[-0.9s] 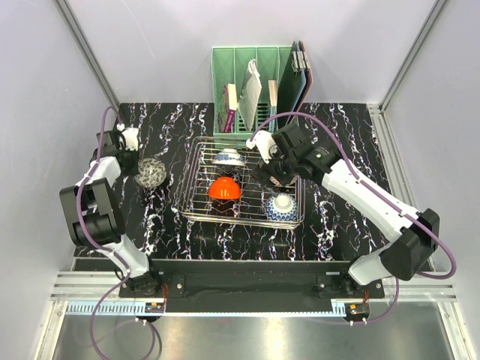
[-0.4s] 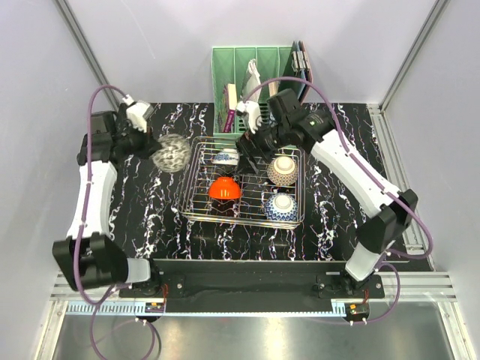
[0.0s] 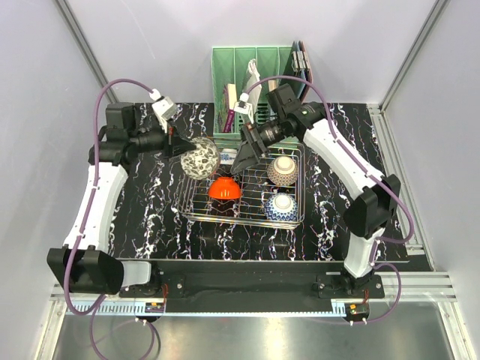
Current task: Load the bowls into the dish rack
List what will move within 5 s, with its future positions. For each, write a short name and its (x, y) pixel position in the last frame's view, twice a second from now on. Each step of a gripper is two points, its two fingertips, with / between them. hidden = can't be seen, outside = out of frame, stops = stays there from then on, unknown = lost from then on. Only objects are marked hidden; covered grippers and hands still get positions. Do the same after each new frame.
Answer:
pink bowl with leaf-patterned interior: (200, 158) (209, 158) (218, 158) (219, 159) (218, 159) (218, 158) (225, 160) (246, 164) (277, 173) stops
robot's left gripper: (196, 145)/(196, 145) (213, 149)/(213, 149) (215, 144)/(215, 144) (214, 146)/(214, 146) (213, 145)/(213, 145) (213, 144)/(213, 144) (201, 133)/(219, 151) (174, 130)/(197, 144) (170, 137)/(192, 150) stops
robot's right gripper: (232, 171)/(236, 165) (240, 154)/(239, 156) (233, 156)/(234, 160) (229, 160)/(229, 164) (228, 158)/(227, 162) (227, 157)/(227, 161) (227, 159)/(227, 163) (246, 168)/(257, 161) (272, 182)/(285, 171) stops

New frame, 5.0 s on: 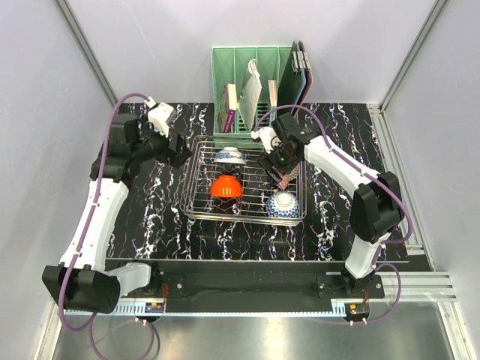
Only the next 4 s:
pink bowl with leaf-patterned interior: (277, 173) (272, 173) (264, 177) hidden hidden hidden (261, 182) stops
robot's left gripper: (168, 139)/(191, 151) (168, 140)/(190, 153) (167, 143)/(190, 156) (167, 143)/(189, 156) (167, 143)/(189, 156) (166, 143)/(189, 156) (166, 143)/(189, 156) (165, 143)/(188, 155) (155, 145)/(179, 156)
robot's right gripper: (273, 182)/(285, 169) (269, 181)/(279, 166) (265, 182)/(274, 166) (264, 185)/(269, 167) (265, 187)/(268, 169) (263, 194)/(266, 171) (260, 199)/(263, 175) (263, 202)/(267, 177) (286, 148)/(307, 126)

